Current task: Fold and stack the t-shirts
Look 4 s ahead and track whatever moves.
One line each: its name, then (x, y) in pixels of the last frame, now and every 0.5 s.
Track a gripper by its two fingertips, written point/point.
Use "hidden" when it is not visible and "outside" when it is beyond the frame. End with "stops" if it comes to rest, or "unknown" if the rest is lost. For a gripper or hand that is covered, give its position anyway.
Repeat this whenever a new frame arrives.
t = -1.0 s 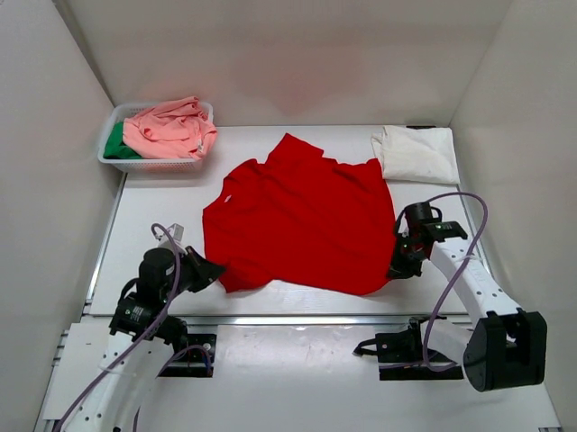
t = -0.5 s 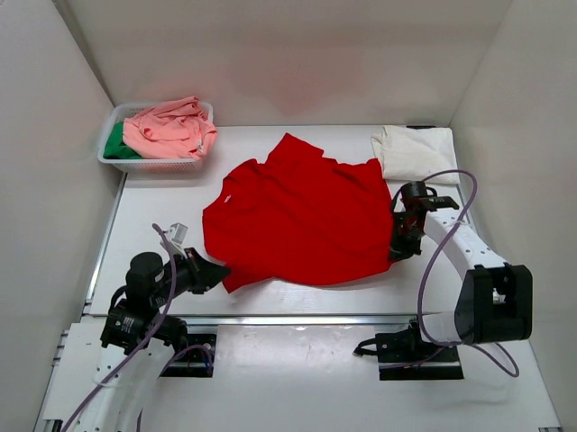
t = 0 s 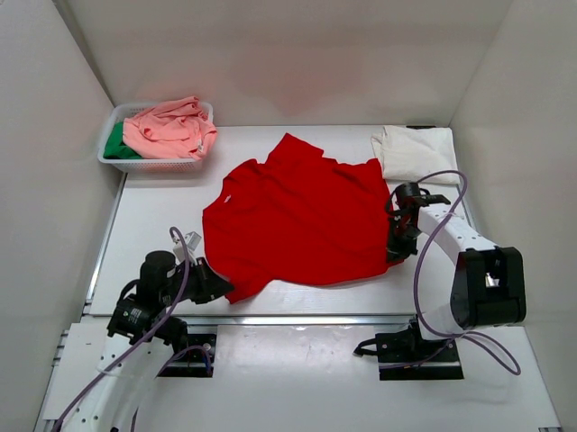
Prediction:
red t-shirt: (300, 220) (304, 214) (304, 209) (303, 204) (302, 201) (302, 202) (302, 202) (302, 203) (300, 207)
robot's left gripper: (233, 286)/(233, 286) (231, 235)/(231, 235) (237, 199)/(237, 199) (235, 182)/(235, 182) (235, 175)/(235, 175) (214, 185)/(237, 176) (196, 240)/(218, 231) (211, 231)/(211, 231) (214, 246)/(214, 246)
robot's right gripper: (389, 262)/(391, 262) (395, 264)/(397, 265) (397, 251)/(399, 252) (396, 239)/(399, 240) (393, 224)/(395, 225) (388, 220)/(409, 227) (388, 239)/(410, 250) (385, 241)/(404, 254) (394, 246)/(396, 247)

